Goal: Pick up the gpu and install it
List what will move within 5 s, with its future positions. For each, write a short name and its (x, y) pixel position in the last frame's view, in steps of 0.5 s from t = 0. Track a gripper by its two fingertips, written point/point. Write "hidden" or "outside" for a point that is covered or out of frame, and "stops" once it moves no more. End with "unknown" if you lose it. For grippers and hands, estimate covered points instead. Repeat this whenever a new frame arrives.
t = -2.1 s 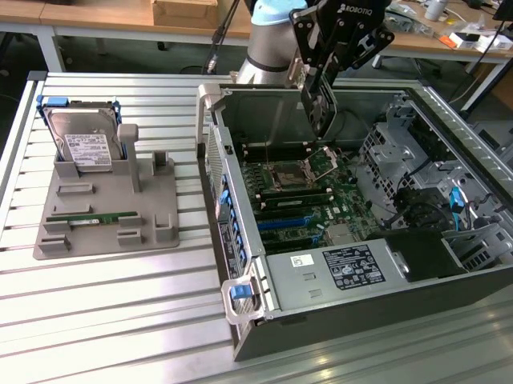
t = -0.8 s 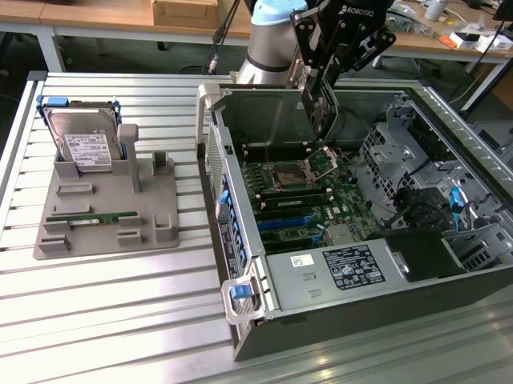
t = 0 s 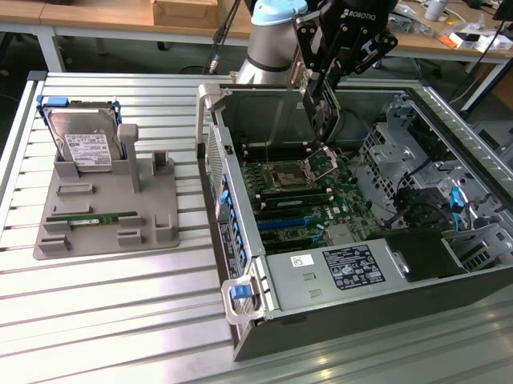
gripper: (325, 94)/(314, 93) (327, 98)/(316, 98) (330, 102)/(318, 102) stops

